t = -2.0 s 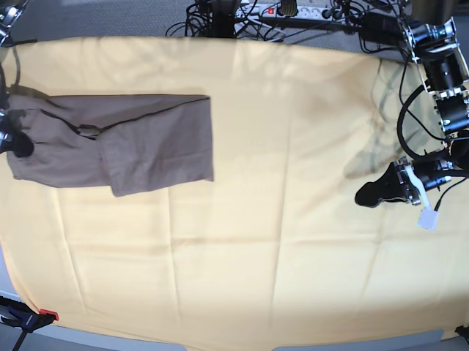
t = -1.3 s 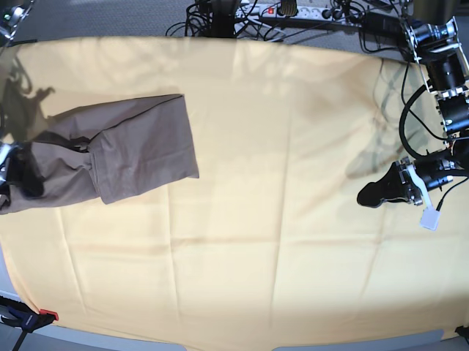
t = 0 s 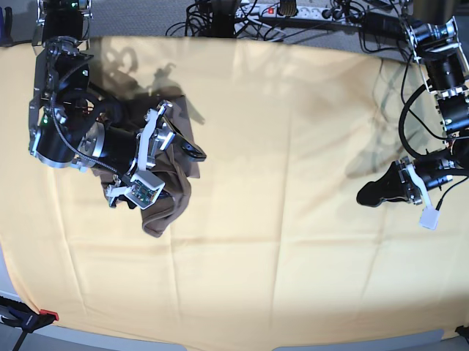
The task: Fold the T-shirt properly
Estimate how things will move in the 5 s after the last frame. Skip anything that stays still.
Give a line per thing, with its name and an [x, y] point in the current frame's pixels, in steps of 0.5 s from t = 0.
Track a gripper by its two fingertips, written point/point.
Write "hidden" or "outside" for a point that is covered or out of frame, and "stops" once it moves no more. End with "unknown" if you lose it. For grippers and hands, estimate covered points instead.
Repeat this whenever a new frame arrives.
brown T-shirt: [147, 156] [154, 154] [155, 154] [155, 154] [156, 154] [157, 154] [159, 153] [162, 150] stops
robot's left gripper: [361, 202]/[361, 202] [361, 202]/[361, 202] [359, 193]/[359, 192] [359, 193]/[359, 193] [359, 193]/[359, 193] [359, 193]/[359, 193] [359, 193]/[359, 192] [359, 193]/[359, 193] [354, 202]/[354, 202] [239, 229]/[239, 228] [208, 229]/[185, 221]
robot's right gripper: [206, 156]/[186, 187] [203, 156]/[181, 191] [183, 168]/[161, 191] [178, 180]/[177, 181] [179, 174]/[165, 188] [166, 188]/[165, 189] [197, 135]/[196, 137] [203, 103]/[188, 126] [168, 145]/[145, 174] [103, 136]/[75, 155] [95, 129]/[68, 146]

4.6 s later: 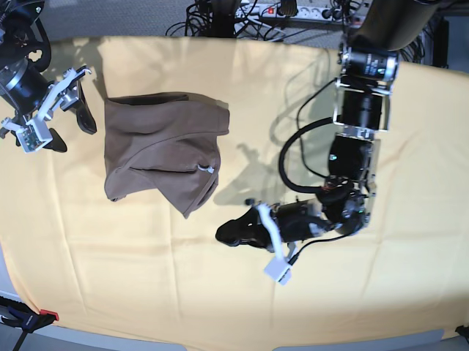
robot's left gripper: [225, 238]/[224, 238] [209, 224]/[185, 218] [203, 200]/[184, 196] [188, 198]/[186, 197] [192, 214]/[191, 213] [210, 190]/[201, 186] [227, 216]/[226, 216] [185, 200]/[185, 200] [147, 125]/[147, 125] [160, 84]/[160, 84] [160, 94]/[160, 93]
robot's right gripper: [98, 133]/[71, 151] [95, 128]/[68, 146] [95, 130]/[68, 148] [95, 131]/[68, 149] [95, 131]/[68, 149] [95, 131]/[68, 149] [106, 136]/[80, 155] [103, 180]/[102, 181] [113, 204]/[113, 204] [128, 202]/[127, 203] [124, 224]/[123, 225]

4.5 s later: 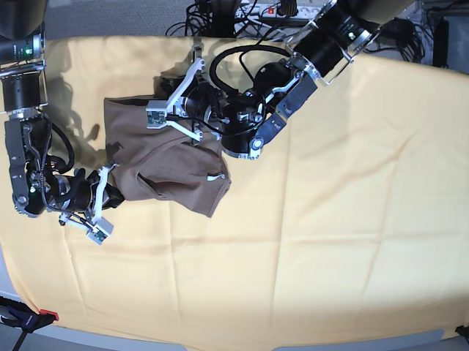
brown T-shirt: [168, 151] [169, 153] [170, 155] [171, 157] [170, 158] [163, 156] [158, 154] stops
robot's left gripper: [160, 84]/[160, 84] [160, 94]/[160, 93] [163, 106]/[163, 106] [193, 126]/[193, 125] [216, 150]/[216, 149] [214, 177]/[214, 176] [233, 201]/[233, 201] [245, 162]/[245, 162] [290, 64]/[290, 63] outside outside
robot's right gripper: [128, 202]/[127, 203] [124, 224]/[123, 225] [138, 201]/[138, 202] [133, 185]/[132, 185] [142, 144]/[142, 145] [133, 119]/[132, 119] [97, 157]/[96, 157] [64, 133]/[63, 134] [54, 70]/[53, 71] outside outside

